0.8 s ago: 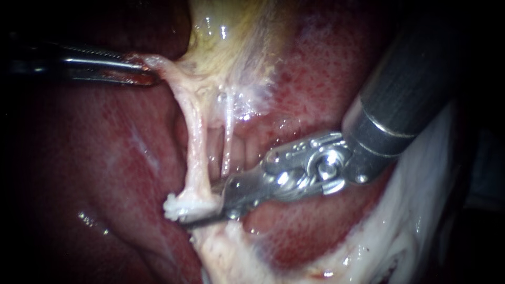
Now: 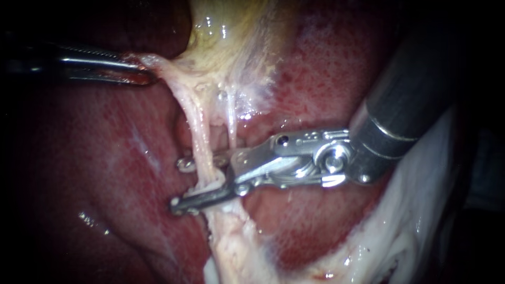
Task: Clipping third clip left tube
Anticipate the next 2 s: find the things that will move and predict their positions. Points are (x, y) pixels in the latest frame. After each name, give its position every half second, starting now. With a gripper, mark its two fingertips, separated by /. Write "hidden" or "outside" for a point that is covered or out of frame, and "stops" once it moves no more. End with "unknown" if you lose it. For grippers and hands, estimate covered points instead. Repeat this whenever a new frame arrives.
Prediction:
right gripper: (173, 207)/(179, 165) (166, 198)/(169, 158) (161, 189)/(161, 151) (160, 181)/(161, 146) (150, 164)/(151, 148)

